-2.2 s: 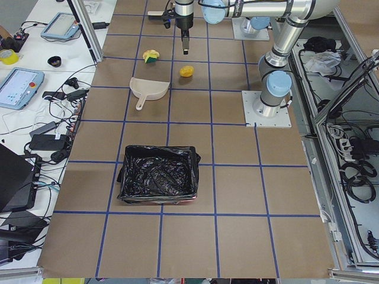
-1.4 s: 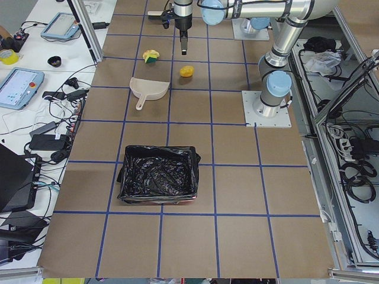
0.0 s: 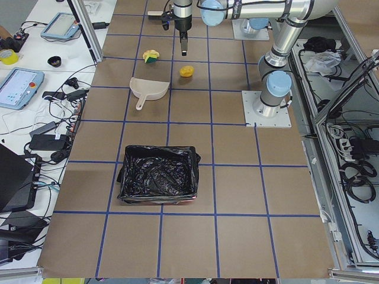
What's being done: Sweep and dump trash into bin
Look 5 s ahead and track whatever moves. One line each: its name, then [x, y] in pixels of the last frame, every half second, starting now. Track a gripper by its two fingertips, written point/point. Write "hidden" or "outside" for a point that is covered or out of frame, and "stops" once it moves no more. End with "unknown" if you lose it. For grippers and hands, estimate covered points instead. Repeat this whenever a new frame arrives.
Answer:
left gripper: [184, 51]/[184, 56] [175, 55]/[179, 62] [166, 61]/[174, 68] [154, 69]/[167, 76] [142, 78]/[159, 83] [134, 86]/[151, 89] [134, 91]/[150, 93] [135, 96]/[149, 97] [136, 100]/[148, 100] [139, 99]/[145, 99] [135, 96]/[142, 96]

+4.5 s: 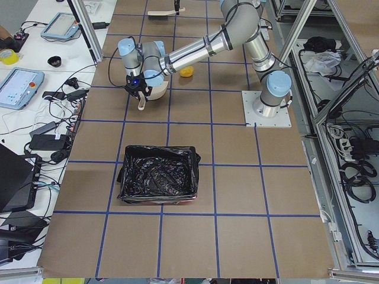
beige dustpan: [148, 91] [144, 87] [140, 84] [139, 81] [141, 78] [142, 75] [144, 73] [144, 73] stops
beige hand brush with black bristles: [163, 14] [163, 13] [163, 13] [162, 15] [160, 18] [158, 21] [157, 27] [156, 37] [156, 46] [157, 53] [159, 58]
yellow and green sponge: hidden hidden hidden hidden hidden hidden [151, 57] [151, 57] [151, 58] [151, 60] [149, 67]
pale yellow curved peel: hidden hidden hidden hidden hidden hidden hidden hidden [151, 54] [151, 58] [149, 64]
left gripper: [139, 99]/[146, 99] [136, 96]/[142, 96] [132, 93]/[138, 93] [131, 89]/[137, 89] [132, 86]/[139, 86] [134, 83]/[140, 83] [135, 81]/[141, 81] [135, 80]/[142, 80] [136, 80]/[142, 80] stops
right gripper: [177, 10]/[178, 15] [177, 10]/[178, 14] [177, 10]/[178, 14] [176, 11]/[177, 15] [175, 14]/[176, 19] [174, 18]/[174, 22] [174, 24]/[174, 28] [175, 34]/[176, 38] [176, 43]/[177, 48] [176, 48]/[177, 52] [176, 54]/[176, 59]

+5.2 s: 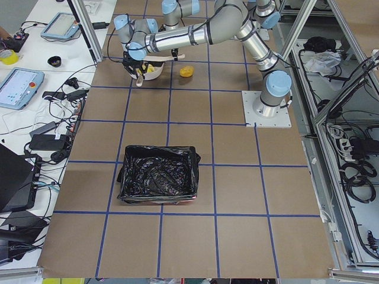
beige dustpan: [146, 70] [148, 67] [151, 70] [155, 74] [161, 78] [170, 85] [177, 89] [179, 89] [180, 89] [181, 85] [181, 82]
beige hand brush with black bristles: [160, 60] [161, 57] [163, 53] [164, 50] [169, 49] [180, 52] [187, 56] [189, 59] [191, 63] [192, 69] [193, 69]
yellow and green sponge: [149, 69] [150, 66] [152, 69] [155, 72] [161, 77] [170, 84] [176, 89] [177, 90] [178, 90] [179, 86] [179, 83]
pale yellow curved peel: [148, 66] [149, 64] [152, 67] [155, 70] [161, 75] [171, 81] [178, 85] [179, 86] [180, 86] [180, 83] [180, 80]
left gripper: [137, 77]/[143, 78] [137, 73]/[143, 74] [139, 77]/[145, 78] [141, 81]/[147, 82] [147, 86]/[153, 88] [159, 93]/[165, 94] [168, 97]/[174, 98] [173, 97]/[179, 97] [176, 96]/[183, 96] [178, 92]/[184, 91] [176, 88]/[182, 88]
right gripper: [175, 56]/[176, 61] [176, 54]/[177, 58] [180, 49]/[180, 54] [183, 45]/[184, 49] [189, 44]/[190, 48] [200, 47]/[200, 51] [206, 51]/[207, 55] [208, 55]/[209, 59] [210, 60]/[210, 64] [209, 66]/[210, 70] [209, 66]/[210, 71]

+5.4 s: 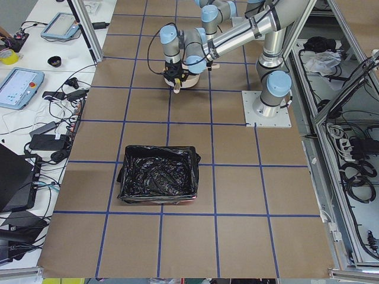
beige dustpan: [182, 79] [180, 74] [178, 76] [175, 83] [172, 91] [173, 112] [174, 133] [174, 154] [172, 176] [170, 187] [166, 193]
beige hand brush with black bristles: [193, 69] [193, 61] [190, 52] [184, 42] [177, 32] [170, 22] [162, 13] [158, 7] [160, 11] stops
yellow and green sponge: [179, 80] [178, 75] [177, 77] [176, 83] [175, 91] [176, 113] [177, 134] [178, 156] [178, 176] [176, 185] [172, 188]
pale yellow curved peel: [180, 77] hidden hidden hidden [174, 88] [175, 108] [175, 129] [176, 149] [176, 169] [173, 178] [169, 180]
orange-yellow toy potato: hidden [181, 70] hidden hidden hidden hidden hidden [169, 150] [169, 169] hidden hidden
left gripper: [175, 84]/[181, 85] [171, 81]/[177, 82] [167, 85]/[173, 86] [164, 93]/[170, 95] [160, 103]/[167, 105] [159, 127]/[166, 129] [157, 151]/[165, 153] [156, 175]/[165, 177] [156, 198]/[165, 200] [153, 210]/[163, 211] [150, 214]/[160, 216]
right gripper: [209, 66]/[210, 71] [211, 57]/[212, 61] [208, 48]/[208, 52] [201, 38]/[202, 43] [194, 29]/[195, 34] [186, 19]/[187, 23] [179, 8]/[179, 12] [174, 3]/[174, 6] [174, 8]/[175, 11] stops

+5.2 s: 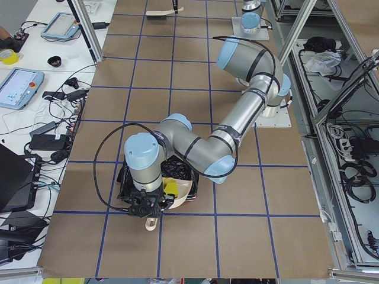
beige dustpan: [165, 195] [164, 191] [163, 187] [161, 178] [157, 148] [152, 118] [146, 103] [140, 95] [134, 86] [135, 85] [141, 87]
yellow and green sponge: [171, 189] [176, 188] [180, 187] [184, 186] stops
left gripper: [149, 216]/[159, 217] [146, 207]/[156, 209] [143, 199]/[152, 201] [140, 185]/[149, 189] [135, 154]/[143, 158] [130, 124]/[137, 128] [127, 110]/[134, 114] [124, 102]/[131, 105] [122, 95]/[128, 97] [125, 94]/[131, 95] [131, 95]/[136, 97]

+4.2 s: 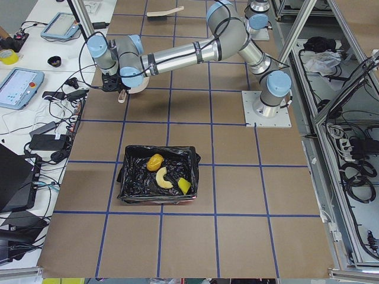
beige dustpan: [131, 83] [137, 86] [143, 88] [146, 89] stops
left gripper: [121, 92]/[127, 94] [127, 94]/[133, 96] [133, 96]/[139, 98] [136, 98]/[142, 99] [137, 99]/[142, 100] [136, 98]/[144, 99] [135, 96]/[145, 97] [132, 86]/[144, 89] [129, 76]/[141, 81] [133, 65]/[144, 72] [150, 56]/[156, 62]

